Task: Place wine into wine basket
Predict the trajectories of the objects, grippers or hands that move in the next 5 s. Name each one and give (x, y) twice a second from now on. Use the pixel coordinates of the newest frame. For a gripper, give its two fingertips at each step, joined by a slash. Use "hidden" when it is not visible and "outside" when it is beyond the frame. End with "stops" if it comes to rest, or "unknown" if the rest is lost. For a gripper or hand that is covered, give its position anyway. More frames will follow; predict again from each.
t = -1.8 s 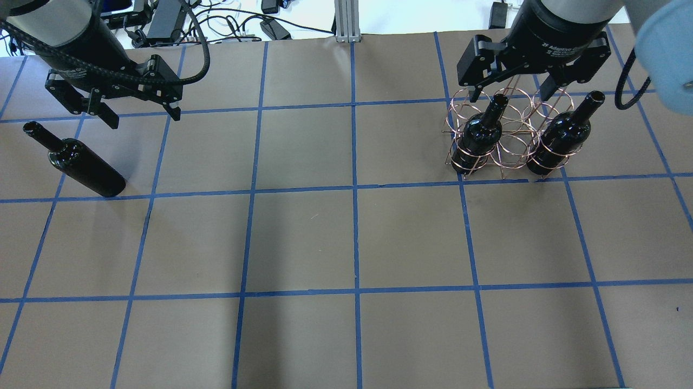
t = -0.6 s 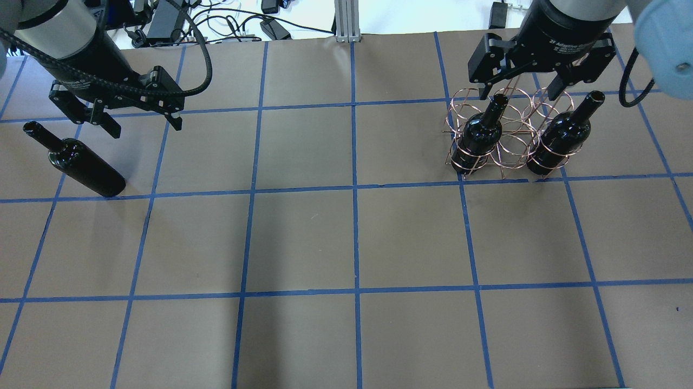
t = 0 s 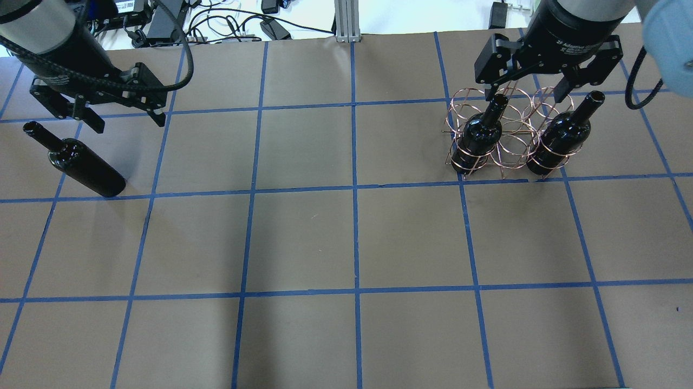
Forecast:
dark wine bottle: (82, 164) (82, 164) (82, 164) (82, 164) (82, 164) (82, 164) (83, 164) (83, 164) (96, 150) (143, 142) (210, 154)
robot's left gripper: (93, 126)/(150, 119) (12, 126)/(66, 122) outside/(36, 122) outside/(43, 126) (18, 131)/(59, 131) (28, 136)/(65, 136) (42, 140)/(61, 139) (43, 139)/(58, 139) (52, 126)/(67, 125) (109, 112)/(126, 110) (198, 124)/(216, 124)

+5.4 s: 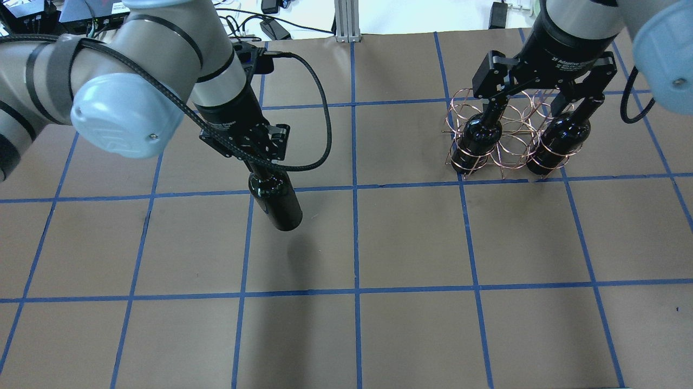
dark wine bottle: (273, 194) (281, 220) (286, 230) (287, 238) (288, 241) (290, 245) stops
robot's left gripper: (251, 163)/(269, 164) (264, 191)/(281, 193) (270, 202)/(287, 204) (271, 211)/(288, 213) (271, 213)/(288, 215) (273, 216)/(291, 218) (256, 207)/(303, 213) (232, 172)/(284, 178) (143, 119)/(199, 114) (90, 114)/(148, 104) (76, 113)/(136, 107)
robot's right gripper: (484, 108)/(546, 110) (484, 108)/(546, 110) (484, 108)/(546, 110) (484, 108)/(545, 109) (484, 108)/(544, 111) (478, 108)/(538, 112) (479, 106)/(540, 109) (477, 109)/(537, 111) (445, 110)/(506, 116) (363, 146)/(421, 163) (294, 174)/(346, 191)

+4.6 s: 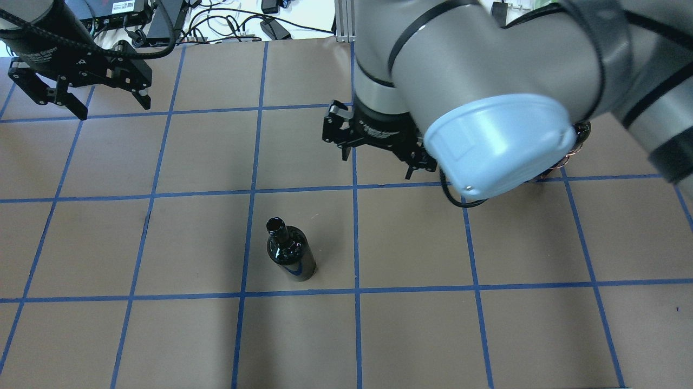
dark wine bottle: (290, 250) (290, 250) (290, 250) (290, 250) (290, 250) (290, 250) (290, 250) (290, 250) (289, 239) (336, 222) (391, 217)
robot's left gripper: (87, 114)/(146, 104) (75, 113)/(135, 107) (68, 112)/(129, 107) (66, 113)/(128, 107) (67, 114)/(129, 108) (70, 117)/(131, 112) (76, 119)/(137, 113) (77, 120)/(138, 114) stops
robot's right gripper: (351, 153)/(407, 170) (286, 179)/(338, 197) (262, 208)/(311, 227) (264, 215)/(308, 232) (270, 220)/(304, 234) (275, 227)/(296, 236) (275, 229)/(293, 236) (275, 230)/(291, 236) (275, 215)/(291, 222) (322, 194)/(341, 201) (390, 183)/(413, 188)

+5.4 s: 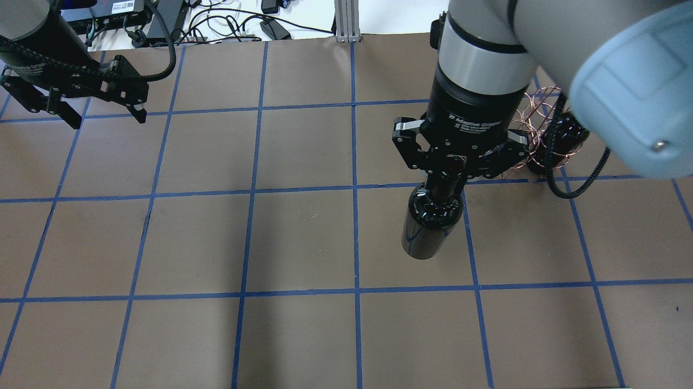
dark wine bottle: (433, 214) (491, 189) (549, 164) (607, 139) (577, 106) (554, 88) (542, 86) (538, 94) (534, 99) stops
robot's left gripper: (80, 123)/(141, 118) (80, 123)/(140, 118) (79, 124)/(140, 118) (79, 124)/(139, 119) (79, 124)/(140, 118) (78, 124)/(139, 118) (100, 122)/(161, 118) (113, 122)/(173, 120) (112, 123)/(173, 121) (116, 128)/(176, 126) (117, 130)/(176, 128)
robot's right gripper: (439, 182)/(463, 185) (487, 173)/(513, 174) (557, 142)/(586, 141) (623, 104)/(652, 103) (598, 60)/(623, 61) (565, 45)/(586, 48) (555, 48)/(576, 50) (544, 62)/(565, 63) (540, 61)/(560, 62) (542, 61)/(561, 62) (546, 61)/(565, 61)

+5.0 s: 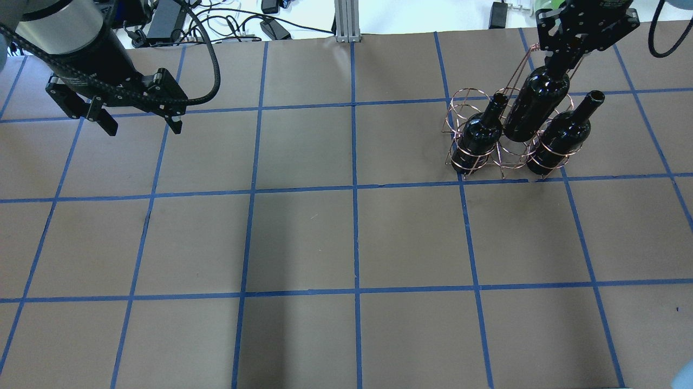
dark wine bottle: (538, 99) (540, 100) (535, 113) (531, 117) (523, 130) (520, 137) stops
robot's right gripper: (546, 61)/(565, 61) (546, 65)/(565, 66) (541, 76)/(560, 77) (537, 75)/(556, 76) (525, 96)/(542, 96) (521, 102)/(541, 102) (521, 84)/(570, 86) (535, 104)/(599, 103) (542, 125)/(612, 124) (493, 125)/(560, 122) (470, 126)/(536, 122)

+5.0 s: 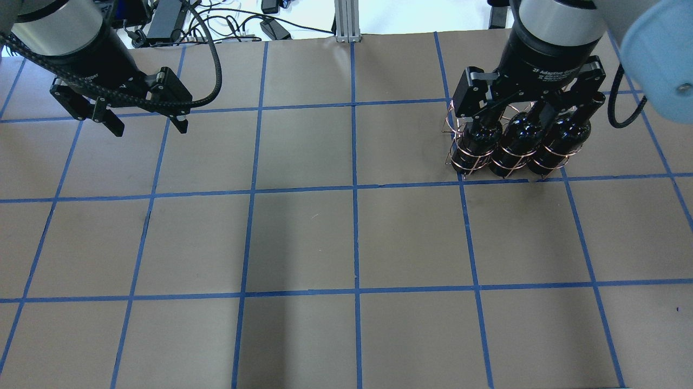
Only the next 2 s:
robot's right gripper: (470, 126)/(536, 122) (468, 117)/(534, 113) (468, 113)/(533, 111) (469, 111)/(535, 111) (489, 105)/(554, 105)

